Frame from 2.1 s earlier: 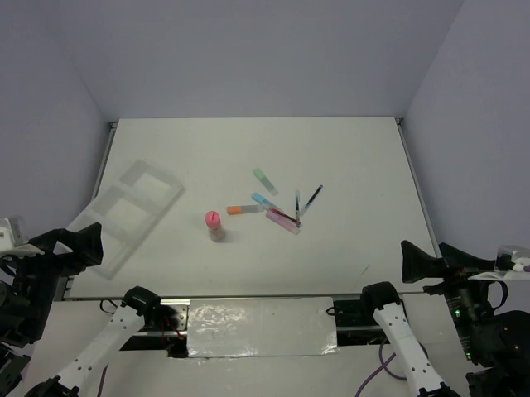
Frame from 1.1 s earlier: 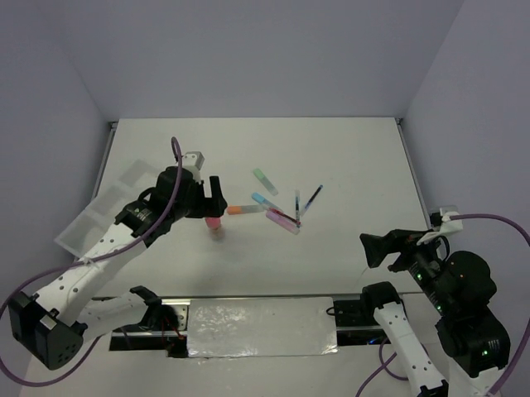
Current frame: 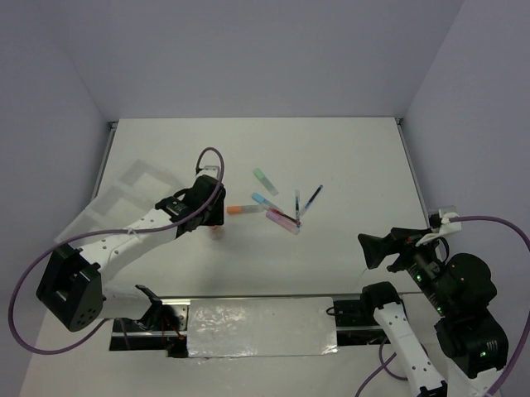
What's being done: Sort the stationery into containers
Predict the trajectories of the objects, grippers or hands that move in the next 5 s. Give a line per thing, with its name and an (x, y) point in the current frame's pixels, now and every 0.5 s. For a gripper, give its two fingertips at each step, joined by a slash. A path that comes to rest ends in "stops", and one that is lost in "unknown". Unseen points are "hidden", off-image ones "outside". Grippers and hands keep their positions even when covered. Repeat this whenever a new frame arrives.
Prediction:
pink-capped bottle: (215, 227) (183, 181) (152, 173) (154, 178) (158, 184) (158, 184) hidden hidden hidden hidden (158, 184)
pink highlighter: (282, 222) (282, 222) (282, 222) (282, 222) (282, 222) (282, 222) (282, 222) hidden hidden (244, 229) (214, 209)
red pen: (284, 215) (284, 215) (284, 215) (284, 215) (284, 215) (284, 215) hidden hidden hidden hidden (269, 214)
teal pen: (297, 208) (297, 208) (297, 208) (297, 208) (297, 208) (297, 208) hidden hidden hidden hidden (286, 208)
robot's left gripper: (207, 216)/(221, 216) (171, 173)/(187, 169) (139, 165)/(151, 157) (132, 174)/(155, 161) (112, 160)/(139, 144) (172, 170)/(201, 169) (169, 194)/(198, 195) (171, 195)/(199, 197) (171, 196)/(199, 198) (206, 208)/(226, 208) (221, 202)/(231, 204)
robot's right gripper: (360, 232)/(390, 226) (361, 232)/(391, 227) (359, 234)/(388, 227) (357, 234)/(386, 227) (322, 216)/(347, 214) (287, 224)/(301, 219) (280, 224)/(291, 218) (274, 229)/(292, 220) (283, 234)/(287, 232) (249, 240)/(252, 237) (226, 228)/(228, 226)

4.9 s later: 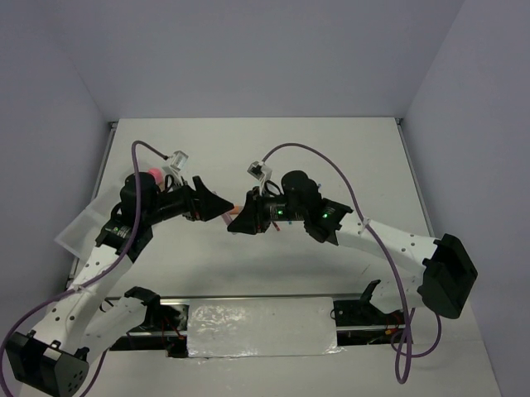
pink highlighter: (225, 213) (181, 196) (127, 199) (126, 211) (131, 212) stops
orange highlighter: (245, 209) (245, 209) (245, 209) (245, 209) (245, 209) hidden hidden hidden hidden (195, 213) (186, 206)
robot's left gripper: (219, 202)/(233, 204) (206, 191)/(213, 190) (116, 197)/(122, 191) (103, 206)/(123, 187) (124, 196)/(151, 182) (133, 208)/(160, 196) (133, 206)/(160, 195) (133, 206)/(160, 194) (165, 198)/(186, 191) (174, 191)/(191, 185) (180, 187)/(185, 185)
robot's right gripper: (228, 228)/(230, 226) (221, 228)/(233, 218) (249, 218)/(270, 210) (250, 225)/(271, 214) (248, 226)/(264, 208) (241, 225)/(254, 205) (233, 224)/(245, 206) (238, 223)/(244, 214) (226, 237)/(229, 233) (196, 219)/(200, 216) (182, 210)/(188, 206)

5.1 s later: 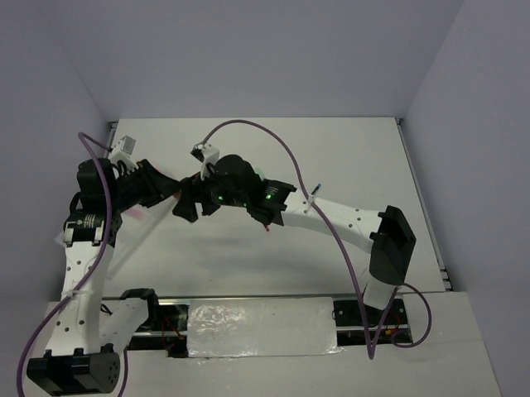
orange highlighter: (184, 205) (119, 203) (119, 219) hidden hidden hidden hidden hidden (119, 219) stops
green highlighter: (265, 181) (265, 181) (265, 181) (265, 181) (265, 181) (265, 184) (223, 176) (210, 187) (161, 170) (130, 196) (123, 213)
robot's left gripper: (177, 186)/(182, 183) (104, 193)/(110, 188) (97, 206)/(116, 186) (122, 187)/(149, 173) (131, 202)/(158, 191) (159, 196)/(183, 189) (203, 168)/(217, 164) (206, 166)/(214, 164) (148, 155)/(154, 150) (105, 197)/(120, 182) (101, 194)/(125, 174)
robot's right gripper: (173, 211)/(192, 199) (233, 202)/(259, 190) (245, 207)/(270, 193) (261, 183)/(271, 179) (261, 184)/(271, 179) (262, 187)/(267, 184) (222, 175)/(227, 172) (209, 189)/(214, 185) (234, 180)/(260, 170) (267, 184)/(293, 175) (265, 199)/(274, 193)

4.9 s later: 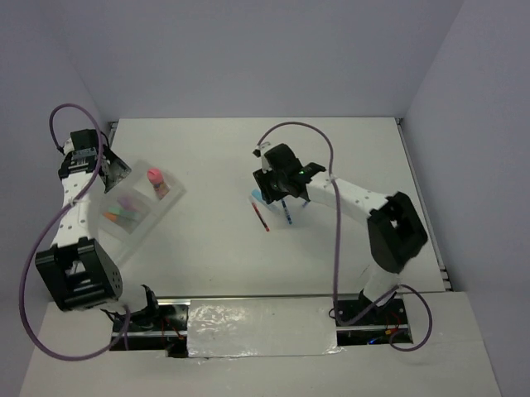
blue highlighter: (266, 202) (266, 202) (256, 191) (230, 181) (193, 179) (157, 178) (125, 204) (121, 213) hidden hidden hidden
red pen: (260, 214) (260, 214) (260, 214) (260, 214) (260, 214) (260, 214) (260, 214) (260, 214) (244, 220) (222, 229) (207, 220)
robot's left gripper: (100, 196)/(122, 176) (112, 197)/(138, 181) (146, 192)/(171, 180) (205, 173)/(217, 167) (212, 174)/(221, 169) (163, 161)/(168, 156) (112, 196)/(121, 187) (116, 203)/(136, 183) (134, 202)/(159, 189) (191, 207)/(208, 200) (189, 205)/(207, 197)
robot's right gripper: (264, 197)/(274, 192) (267, 204)/(277, 198) (266, 206)/(271, 204) (229, 194)/(233, 191) (217, 197)/(221, 195) (223, 198)/(245, 187) (249, 209)/(272, 197) (245, 214)/(259, 207) (255, 219)/(261, 215) (232, 233)/(233, 233) (205, 216)/(206, 215)

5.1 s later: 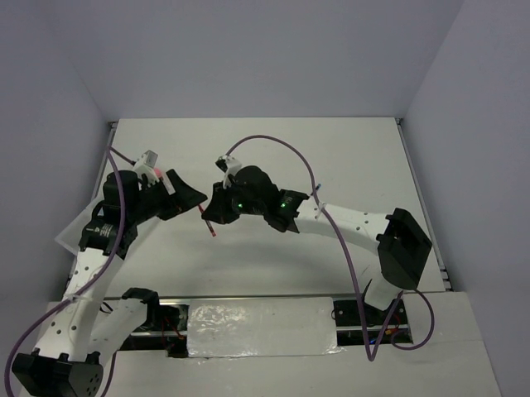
red pen: (205, 218) (196, 224) (109, 226) hidden (104, 245) (104, 245) hidden (104, 245) stops
teal pen: hidden hidden (286, 208) hidden (286, 208) (285, 208) (284, 208) (244, 229) (216, 225) (128, 220) (110, 234)
robot's left gripper: (189, 203)/(206, 196) (193, 201)/(196, 200) (81, 212)/(84, 208) (64, 229)/(67, 224) (67, 230)/(86, 207) (130, 202)/(158, 190) (144, 201)/(172, 192) (208, 213)/(224, 204) (214, 205)/(215, 204) (85, 219)/(86, 216) (64, 246)/(76, 221)
robot's right gripper: (203, 216)/(204, 215) (188, 223)/(198, 217) (240, 201)/(264, 195) (254, 212)/(277, 202) (256, 214)/(279, 205) (280, 210)/(295, 206) (283, 209)/(285, 208) (230, 221)/(231, 221) (211, 225)/(220, 220) (251, 210)/(274, 203) (256, 213)/(278, 205)

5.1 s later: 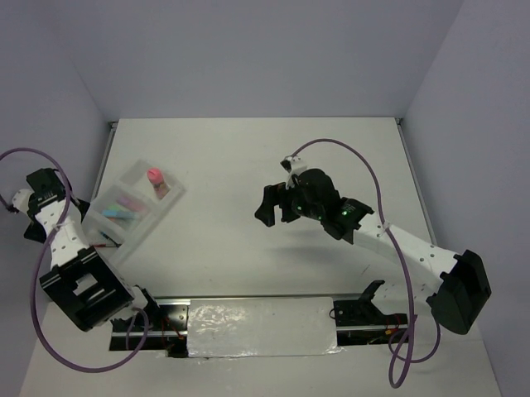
dark blue pen: hidden hidden (295, 205) (257, 219) (231, 227) (224, 222) (111, 210) (97, 235) (103, 247) (103, 247) hidden
robot's left gripper: (65, 246)/(78, 219) (119, 201)/(145, 184) (137, 205)/(165, 194) (198, 210)/(218, 205) (212, 204)/(226, 202) (221, 198)/(223, 198) (88, 198)/(90, 196) (63, 222)/(64, 219) (68, 226)/(87, 202) (108, 188)/(141, 180) (79, 239)/(115, 226)
robot's right gripper: (256, 214)/(279, 205) (299, 198)/(320, 203) (309, 194)/(317, 197) (265, 216)/(265, 216) (228, 222)/(228, 222) (219, 215)/(220, 214) (264, 194)/(288, 185) (287, 214)/(308, 201) (291, 220)/(312, 206) (354, 193)/(383, 181) (427, 238)/(456, 228)

